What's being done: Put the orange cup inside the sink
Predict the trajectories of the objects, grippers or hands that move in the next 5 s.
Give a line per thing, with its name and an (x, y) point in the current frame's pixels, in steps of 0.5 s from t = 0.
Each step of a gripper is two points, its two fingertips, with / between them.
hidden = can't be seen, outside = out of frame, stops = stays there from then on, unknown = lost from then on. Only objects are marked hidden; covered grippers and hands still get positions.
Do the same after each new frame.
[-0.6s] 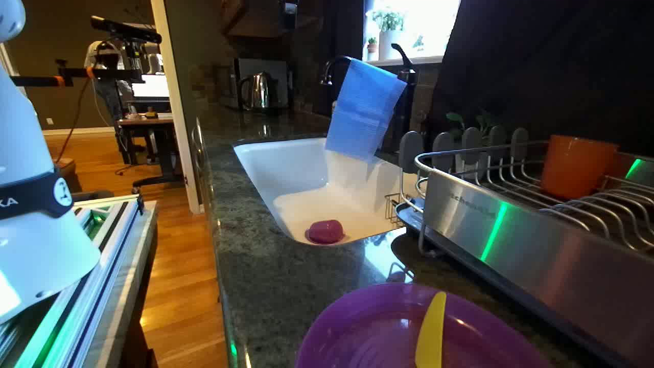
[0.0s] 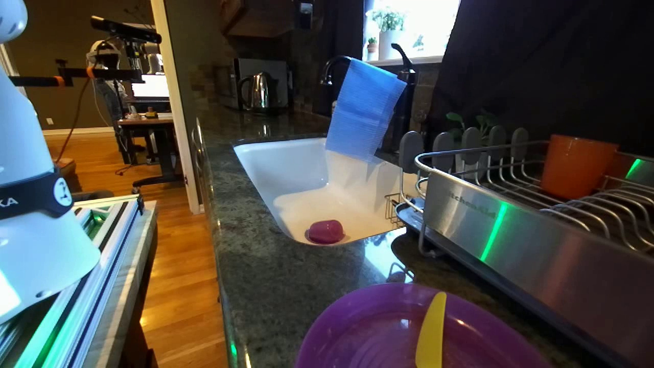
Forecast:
orange cup: (577, 166) (577, 166) (577, 166) (577, 166) (577, 166) (577, 166) (577, 166) (577, 166) (577, 166) (577, 166) (561, 156)
gripper: (307, 30)/(302, 29) (382, 26)/(381, 23) (410, 19)/(401, 19) (415, 22)/(400, 20) (434, 32)/(399, 20) (490, 54)/(438, 45) (546, 61)/(478, 56) (577, 113)/(507, 104) (585, 134)/(526, 126) (588, 147)/(545, 140) (567, 151)/(552, 148)

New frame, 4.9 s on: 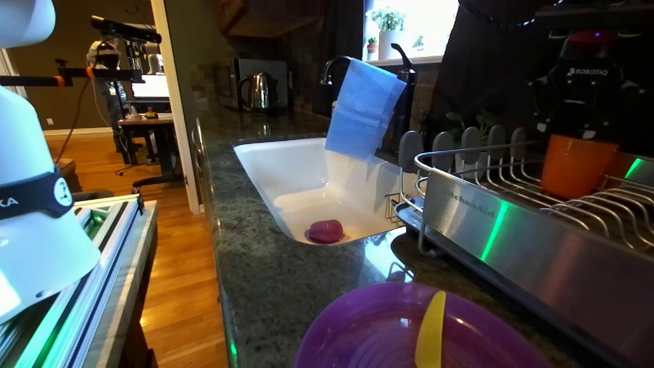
orange cup: (577, 166) (515, 129) (452, 92) (405, 75) (389, 96) (375, 115) (370, 126) (377, 138) (377, 168) (368, 192) (363, 208)
gripper: (575, 155)/(546, 149) (561, 132)/(557, 131) (493, 77)/(489, 77) (373, 50)/(371, 49) (382, 66)/(379, 65) (362, 108)/(360, 108) (359, 115)/(357, 115) (367, 117)/(365, 116) (362, 153)/(360, 152) (357, 181)/(355, 181) (359, 188)/(357, 187)

